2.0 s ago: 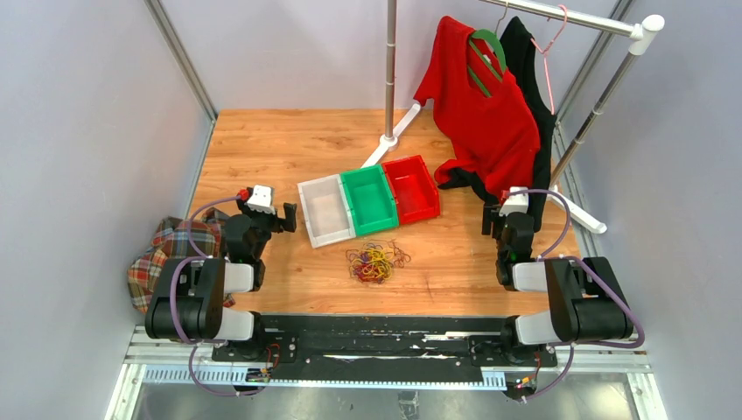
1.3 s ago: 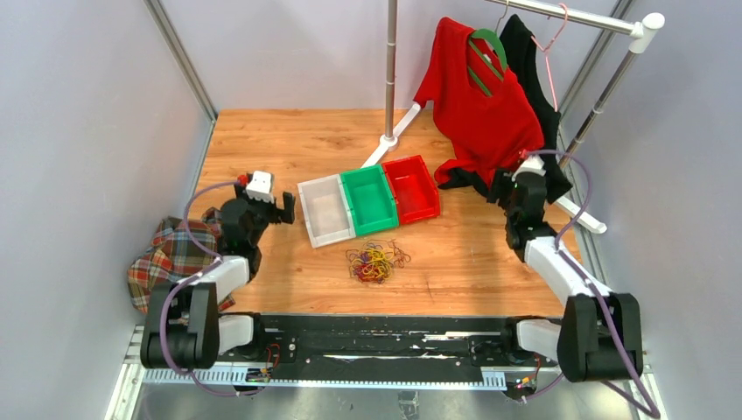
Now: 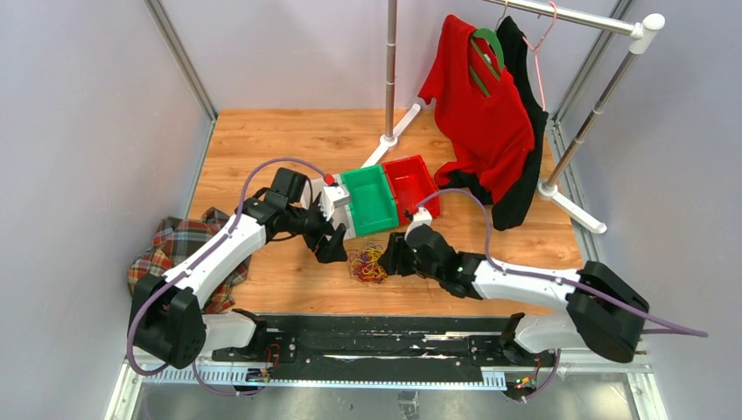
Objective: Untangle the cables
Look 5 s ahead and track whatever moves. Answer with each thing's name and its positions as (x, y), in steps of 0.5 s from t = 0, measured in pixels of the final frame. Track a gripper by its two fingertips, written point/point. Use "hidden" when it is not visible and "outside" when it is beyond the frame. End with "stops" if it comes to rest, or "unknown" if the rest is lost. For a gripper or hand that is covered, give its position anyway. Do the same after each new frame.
purple cable: (373, 259) (371, 261) (371, 261) (371, 261) (370, 260) (368, 257) (363, 256) (358, 255) (353, 239) (343, 209) (329, 186)
purple cable: (376, 259) (373, 261) (373, 261) (373, 261) (373, 261) (372, 260) (368, 263) (362, 267) (363, 270) (366, 270) (373, 268)
red cable: (368, 267) (368, 269) (368, 269) (368, 270) (368, 271) (367, 268) (362, 271) (356, 277) (359, 279) (366, 285) (377, 290)
yellow cable: (372, 263) (372, 267) (372, 267) (372, 264) (374, 262) (374, 260) (370, 264) (366, 269) (372, 273) (376, 277) (388, 280)
robot's left gripper: (335, 235)/(348, 258) (333, 240)/(345, 263) (339, 247)/(347, 268) (353, 244)/(358, 262) (360, 252)/(362, 267) (362, 254)/(362, 254) (356, 247)/(356, 247) (358, 229)/(358, 229) (356, 205)/(356, 205) (326, 146)/(326, 146) (278, 82)/(278, 82)
robot's right gripper: (379, 260)/(393, 258) (372, 252)/(373, 252) (378, 245)/(380, 244) (374, 261)/(381, 258) (381, 271)/(382, 271) (380, 267)/(381, 267) (383, 260)/(398, 254) (360, 249)/(376, 240) (342, 253)/(355, 246) (356, 262)/(368, 257) (373, 270)/(385, 266)

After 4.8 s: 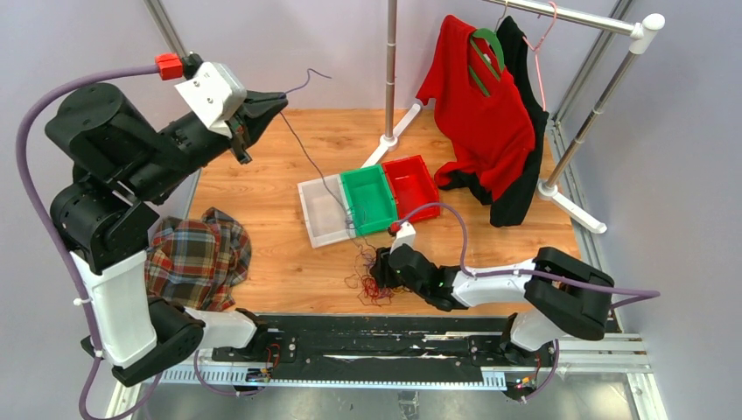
purple cable: (332, 191) (328, 182) (345, 207) (344, 209) (344, 210) (344, 210) (344, 210) (345, 209) (348, 202) (338, 190) (325, 176)
robot's left gripper: (287, 96)/(287, 96) (280, 79)/(280, 79) (327, 140)/(327, 140) (324, 147)/(324, 147) (321, 148)/(321, 148) (321, 148)/(321, 148) (319, 150)/(319, 150) (319, 151)/(319, 151) (318, 154)/(318, 155) (262, 139)/(262, 139) (236, 109)/(236, 110)
robot's right gripper: (371, 270)/(383, 266) (377, 266)/(394, 261) (359, 243)/(373, 233) (355, 243)/(367, 234) (364, 243)/(382, 229) (361, 248)/(369, 240) (361, 247)/(370, 238) (359, 242)/(365, 236) (366, 230)/(366, 230) (407, 224)/(408, 224) (414, 224)/(415, 223)

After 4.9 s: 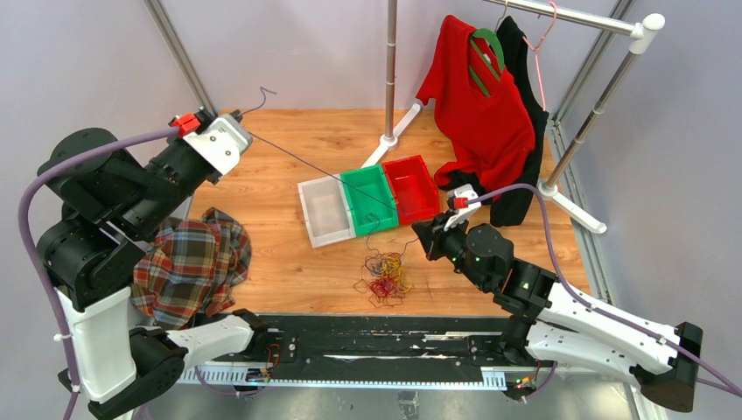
purple cable: (328, 176) (302, 173) (266, 154) (242, 145) (236, 143) (224, 138) (184, 126) (225, 123) (307, 110) (300, 120) (307, 127)
purple cable: (380, 263) (379, 266) (359, 271) (317, 262) (311, 265) (315, 268) (344, 265) (371, 262) (377, 259) stops
red cable: (383, 287) (389, 283) (351, 279) (294, 266) (292, 268) (299, 272) (332, 279) (364, 283) (369, 281) stops
yellow cable: (391, 271) (394, 275) (365, 282) (313, 276) (311, 280) (318, 284) (350, 292) (378, 297) stops
robot's left gripper: (236, 112)/(236, 112) (222, 80)/(222, 80) (194, 30)/(194, 30) (183, 5)/(183, 5) (174, 3)/(174, 3) outside outside outside (261, 22)/(261, 22) (284, 20)/(284, 20) (289, 20)/(289, 20)
robot's right gripper: (415, 223)/(415, 223) (378, 239)/(385, 234) (357, 254)/(364, 250) (348, 274)/(356, 267) (293, 262)/(302, 250) (288, 252)/(293, 246) (342, 269)/(348, 265) (362, 261)/(378, 251) (351, 230)/(371, 218) (364, 208)/(381, 200) (366, 214)/(382, 207)

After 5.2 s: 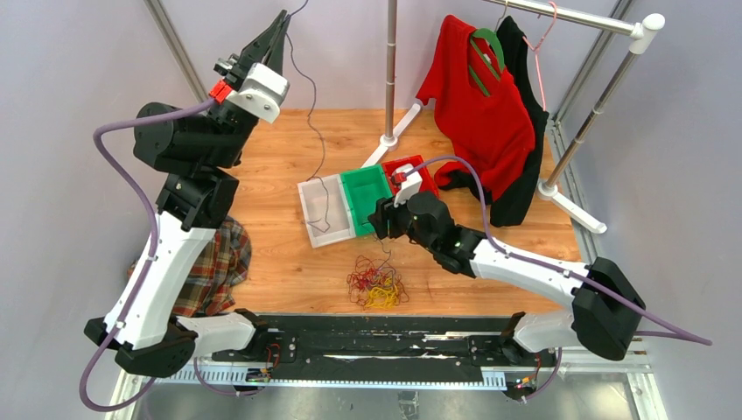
purple cable: (314, 128) (327, 120) (326, 119) (322, 130) (334, 170) (331, 197) (329, 215) stops
robot's left gripper: (287, 12)/(287, 12) (296, 17)/(296, 17) (301, 13)/(301, 13) (290, 26)/(290, 26) (319, 64)/(319, 64) (321, 151)/(321, 151) (318, 209)/(318, 209) (318, 233)/(318, 233) (331, 201)/(331, 201) (326, 204)/(328, 207) (319, 186)/(336, 210)
robot's right gripper: (369, 216)/(385, 208) (374, 221)/(390, 214) (379, 222)/(395, 215) (380, 223)/(395, 216) (385, 227)/(399, 221) (393, 224)/(407, 218) (400, 227)/(415, 222) (402, 229)/(417, 224) (401, 228)/(415, 224) (394, 231)/(409, 226) (380, 247)/(395, 240)

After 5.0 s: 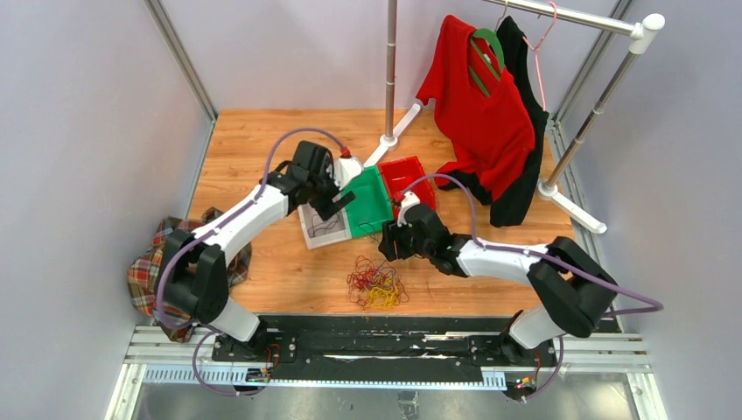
purple cable: (378, 258) (377, 254) (374, 226) (370, 211) (363, 223) (361, 241) (357, 238) (338, 225) (335, 205) (287, 127) (287, 126)
red cable: (370, 280) (369, 278) (365, 265) (369, 260) (368, 264) (365, 264) (362, 266) (335, 264) (344, 269) (352, 273) (355, 273)
yellow cable: (380, 296) (381, 293) (383, 268) (385, 249) (379, 249) (375, 258) (375, 261) (355, 261) (364, 274) (370, 283) (372, 284)
robot's left gripper: (319, 185)/(336, 209) (314, 177)/(333, 204) (296, 192)/(316, 217) (304, 190)/(325, 221) (322, 167)/(334, 201) (335, 205)/(336, 208) (335, 202)/(335, 202) (329, 183)/(329, 183) (319, 151)/(319, 151) (265, 38)/(265, 38) (222, 2)/(222, 2)
robot's right gripper: (380, 247)/(395, 240) (369, 239)/(375, 236) (375, 203)/(376, 202) (372, 159)/(372, 159) (352, 198)/(352, 198) (342, 220)/(342, 220) (338, 240)/(346, 229) (334, 238)/(339, 232) (349, 258)/(354, 254) (364, 267)/(372, 262) (367, 268)/(378, 261)

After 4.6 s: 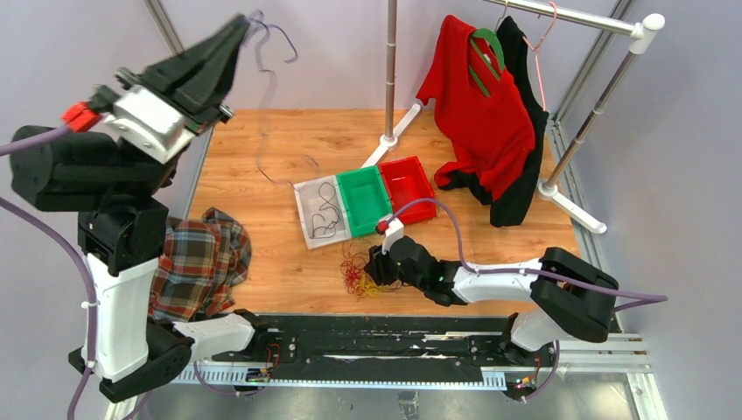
purple cable: (274, 107) (291, 132) (309, 157) (325, 190) (327, 200) (327, 208) (328, 215) (328, 215) (327, 215) (323, 213) (322, 208)
robot's left gripper: (248, 16)/(248, 16) (248, 25)/(248, 25) (307, 102)/(307, 102) (318, 131)/(318, 131) (319, 161)/(319, 161) (324, 192)/(325, 193) (312, 188)/(329, 210) (302, 189)/(324, 211) (298, 207)/(314, 223) (292, 191)/(307, 207) (320, 191)/(327, 228)
robot's right gripper: (365, 268)/(373, 262) (367, 266)/(383, 257) (369, 254)/(390, 243) (375, 254)/(397, 243) (380, 250)/(402, 240) (389, 244)/(411, 235) (391, 245)/(414, 236) (391, 246)/(414, 237) (384, 262)/(404, 252) (378, 276)/(396, 267) (383, 277)/(393, 272)

